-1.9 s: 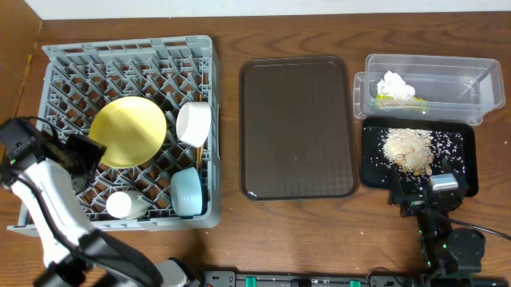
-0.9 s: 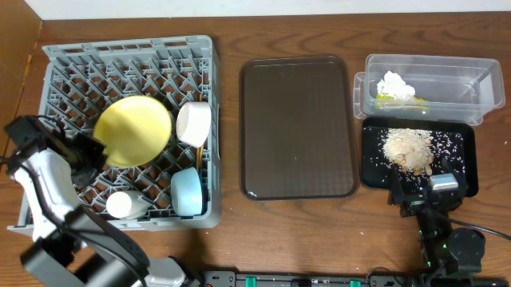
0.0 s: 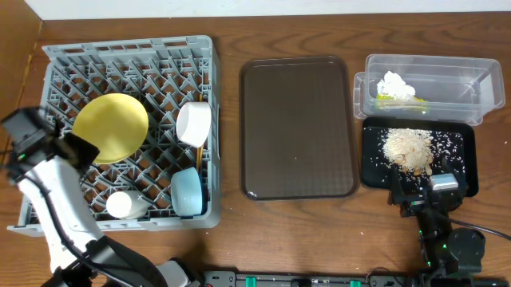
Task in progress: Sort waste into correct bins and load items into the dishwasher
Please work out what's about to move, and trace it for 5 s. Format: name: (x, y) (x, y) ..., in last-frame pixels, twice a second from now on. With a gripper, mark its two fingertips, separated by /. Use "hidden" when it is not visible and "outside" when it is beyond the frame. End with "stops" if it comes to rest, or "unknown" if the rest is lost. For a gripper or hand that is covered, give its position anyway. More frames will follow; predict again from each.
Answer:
yellow plate: (110, 128) (105, 128) (102, 134) (102, 127) (114, 125) (114, 124) (112, 122) (114, 117) (120, 114) (119, 108) (116, 100)
left gripper: (97, 148)/(94, 154) (112, 143)/(107, 149) (113, 143)/(109, 151) (114, 137)/(109, 144) (88, 134)/(84, 145) (90, 145)/(87, 154) (94, 142)/(91, 150) (96, 139)/(93, 147) (99, 132)/(96, 140) (96, 125)/(95, 133) (95, 118)/(97, 126)

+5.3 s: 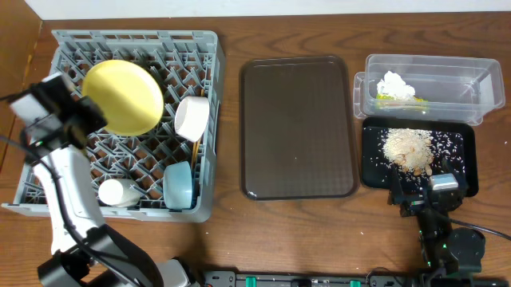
yellow plate: (122, 97) (141, 97) (143, 113) (140, 113) (141, 112) (147, 107) (147, 101) (135, 105) (124, 109) (145, 118) (143, 118)
left gripper: (102, 114)/(105, 122) (125, 108)/(127, 117) (126, 114)/(128, 123) (129, 128)/(126, 135) (139, 126)/(135, 134) (136, 125)/(133, 132) (130, 125)/(128, 132) (122, 125)/(121, 131) (114, 124)/(113, 131) (128, 120)/(128, 127) (114, 133)/(112, 139)

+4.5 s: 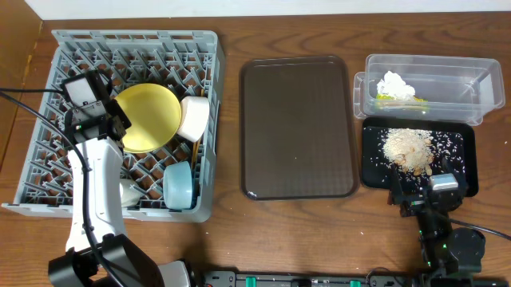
yellow plate: (145, 118) (143, 118) (143, 118) (144, 114) (128, 110) (125, 103) (131, 100) (137, 110) (148, 114) (145, 118) (145, 118)
left gripper: (128, 120)/(128, 127) (114, 133)/(112, 139) (132, 134)/(126, 141) (131, 137)/(127, 143) (117, 136)/(114, 143) (124, 130)/(123, 136) (139, 124)/(141, 131) (139, 127)/(145, 137) (142, 128)/(155, 144) (157, 127)/(179, 148) (182, 122)/(212, 133)

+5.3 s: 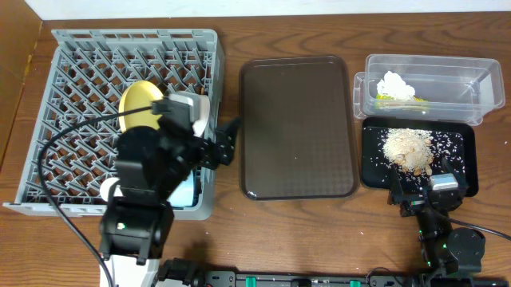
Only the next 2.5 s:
left gripper: (206, 120)/(239, 120) (181, 143)/(223, 145) (176, 158)/(219, 162) stops

